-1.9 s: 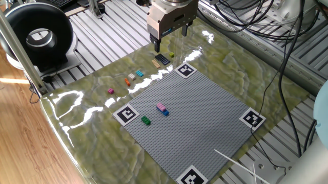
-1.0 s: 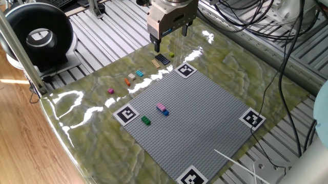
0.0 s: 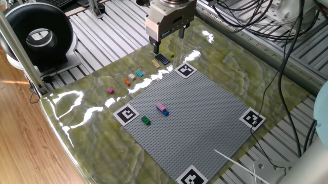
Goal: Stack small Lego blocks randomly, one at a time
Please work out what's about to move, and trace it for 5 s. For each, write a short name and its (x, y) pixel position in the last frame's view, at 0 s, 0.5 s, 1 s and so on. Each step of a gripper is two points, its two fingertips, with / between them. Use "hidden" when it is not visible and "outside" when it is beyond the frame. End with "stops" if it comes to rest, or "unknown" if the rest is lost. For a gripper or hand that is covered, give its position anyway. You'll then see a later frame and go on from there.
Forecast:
gripper: (168, 47)/(170, 46) (167, 48)/(169, 47) (166, 47)/(167, 46) (164, 48)/(166, 47) (166, 49)/(167, 48) (168, 50)/(169, 49) (168, 52)/(170, 51) (170, 57)/(172, 56) (167, 57)/(168, 57) (170, 59)/(171, 58) (171, 60)/(173, 59)

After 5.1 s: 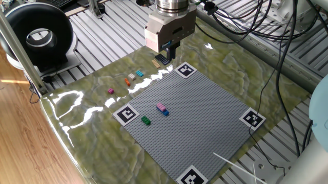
gripper: (171, 60)/(173, 59) (176, 58)/(178, 57) (175, 56)/(177, 55) (166, 57)/(167, 56) (146, 54)/(148, 53) (139, 52)/(140, 51) (134, 52)/(138, 49) (133, 52)/(138, 49) (131, 56)/(135, 53) (131, 61)/(135, 58) (128, 64)/(133, 61)

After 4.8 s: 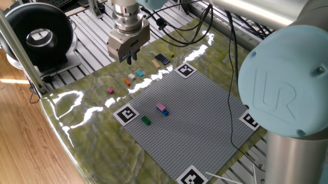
gripper: (129, 63)/(134, 60) (127, 66)/(131, 63) (126, 68)/(130, 65) (127, 69)/(131, 66) (126, 69)/(130, 66) (126, 71)/(130, 68) (127, 73)/(132, 70) (128, 74)/(132, 71) (131, 76)/(135, 73) (130, 76)/(134, 73) (128, 74)/(132, 72)

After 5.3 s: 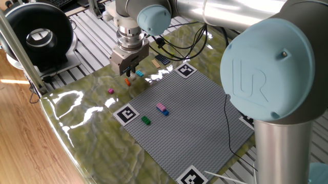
white Lego brick: (132, 77) (132, 77) (132, 77) (132, 77) (132, 77) (132, 77) (132, 76) (132, 71) (130, 61) (131, 62) (133, 64)
gripper: (128, 75)/(132, 72) (128, 77)/(132, 75) (128, 78)/(132, 75) (128, 78)/(133, 75) (128, 78)/(133, 75) (130, 77)/(132, 76) (130, 77)/(132, 76) (130, 71)/(132, 71) (129, 61)/(130, 60) (130, 62)/(132, 61) (131, 64)/(133, 63)

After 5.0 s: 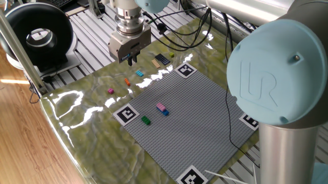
white Lego brick: (133, 64) (132, 64) (133, 65) (139, 71) (141, 76) (141, 77) (143, 79) (152, 90) (154, 93) (154, 94) (157, 97)
gripper: (131, 64)/(133, 63) (129, 64)/(131, 63) (132, 66)/(133, 65) (138, 72)/(140, 71) (139, 76)/(141, 75) (139, 78)/(140, 77) (142, 79)/(144, 78) (152, 92)/(154, 91) (154, 93)/(156, 92) (151, 93)/(153, 92) (156, 98)/(158, 97)

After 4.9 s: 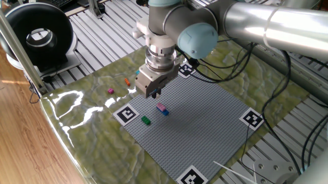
white Lego brick: (157, 96) (158, 100) (159, 102) (160, 103) stops
gripper: (155, 96)/(156, 95) (156, 100)/(158, 99) (157, 102)/(158, 101) (158, 103)/(159, 102) stops

